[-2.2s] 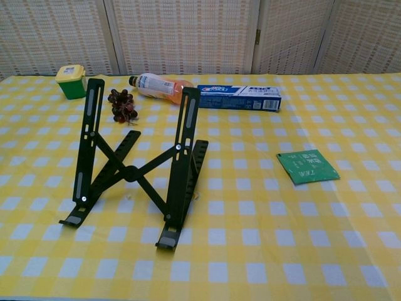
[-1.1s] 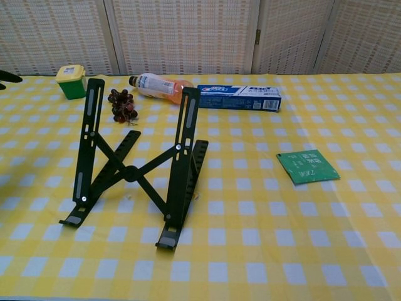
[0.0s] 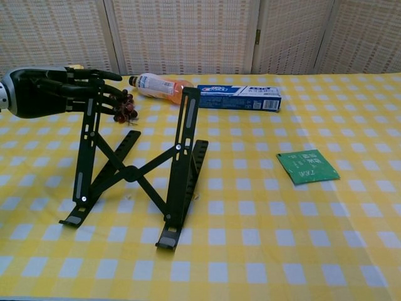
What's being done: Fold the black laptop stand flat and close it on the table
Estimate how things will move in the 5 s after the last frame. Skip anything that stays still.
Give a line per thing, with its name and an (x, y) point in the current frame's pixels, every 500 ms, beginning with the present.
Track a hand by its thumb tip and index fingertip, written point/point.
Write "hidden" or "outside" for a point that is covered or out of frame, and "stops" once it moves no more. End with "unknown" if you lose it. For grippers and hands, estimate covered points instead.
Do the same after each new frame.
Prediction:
black laptop stand: (137, 168) (137, 170) (132, 172) (125, 175) (121, 177) (119, 178) (115, 180) stops
left robot hand: (100, 92)/(122, 78) (83, 92)/(108, 82) (53, 104)/(82, 90) (31, 118)/(62, 99) (18, 124)/(50, 107) (14, 119)/(50, 100) (10, 113)/(52, 89) (9, 113)/(55, 90) (21, 141)/(67, 109) (41, 174)/(74, 142) (55, 188)/(69, 169)
right robot hand: outside outside (328, 160)/(289, 82) (248, 163)/(212, 91) (187, 162)/(163, 102) (170, 176)/(156, 121) (166, 188)/(150, 142) (167, 192)/(151, 161) (168, 180)/(149, 140) (168, 161)/(147, 107) (167, 156)/(147, 102)

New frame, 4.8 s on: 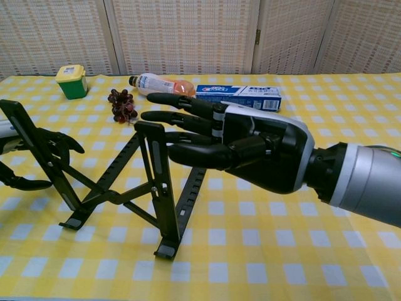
black laptop stand: (115, 182) (114, 182) (114, 183) (114, 185) (114, 186) (115, 187) (115, 186) (123, 186) (138, 188) (145, 190) (145, 190)
left robot hand: (52, 184)/(68, 163) (60, 196)/(70, 178) (63, 198)/(70, 182) (63, 200)/(68, 184) (64, 203)/(68, 186) (56, 196)/(68, 171) (40, 182)/(68, 140) (27, 158)/(60, 109) (26, 141)/(58, 92) (55, 137)/(87, 87) (91, 143)/(125, 94)
right robot hand: (167, 151)/(147, 97) (167, 163)/(147, 109) (167, 169)/(148, 115) (167, 171)/(148, 117) (168, 174)/(149, 120) (165, 173)/(148, 116) (157, 169)/(147, 106) (171, 142)/(169, 81) (225, 92)/(229, 40) (244, 98)/(227, 27) (234, 151)/(222, 120)

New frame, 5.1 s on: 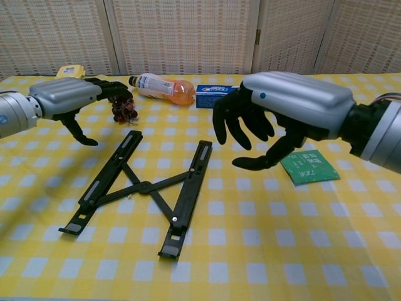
black laptop stand: (145, 190) (145, 190) (148, 193) (157, 198) (159, 200) (157, 201) (157, 203) stops
left robot hand: (98, 144)/(132, 96) (107, 158)/(140, 113) (114, 164)/(147, 117) (118, 168)/(151, 120) (120, 170)/(152, 121) (123, 171)/(156, 122) (134, 173)/(167, 123) (137, 172)/(169, 120) (115, 156)/(144, 101) (101, 153)/(130, 97) (94, 152)/(121, 98)
right robot hand: (232, 162)/(222, 143) (227, 182)/(217, 166) (231, 206)/(221, 188) (222, 209)/(210, 193) (216, 213)/(205, 196) (205, 212)/(192, 196) (190, 209)/(178, 193) (185, 207)/(169, 189) (190, 217)/(125, 176) (196, 223)/(122, 198) (190, 225)/(118, 203)

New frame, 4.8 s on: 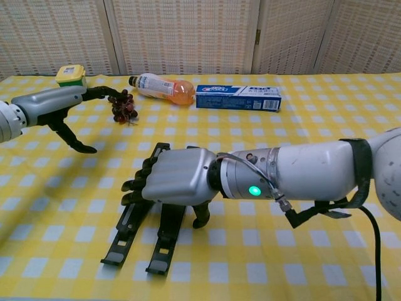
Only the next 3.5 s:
black laptop stand: (158, 206) (158, 206) (156, 203) (159, 199) (166, 201) stops
left robot hand: (96, 151)/(125, 97) (91, 154)/(116, 100) (90, 155)/(116, 101) (91, 152)/(116, 97) (89, 144)/(112, 88) (59, 124)/(80, 66) outside outside
right robot hand: (194, 226)/(122, 203) (184, 223)/(111, 203) (179, 219)/(125, 204) (176, 214)/(138, 201) (184, 205)/(118, 176) (251, 144)/(195, 85) outside outside

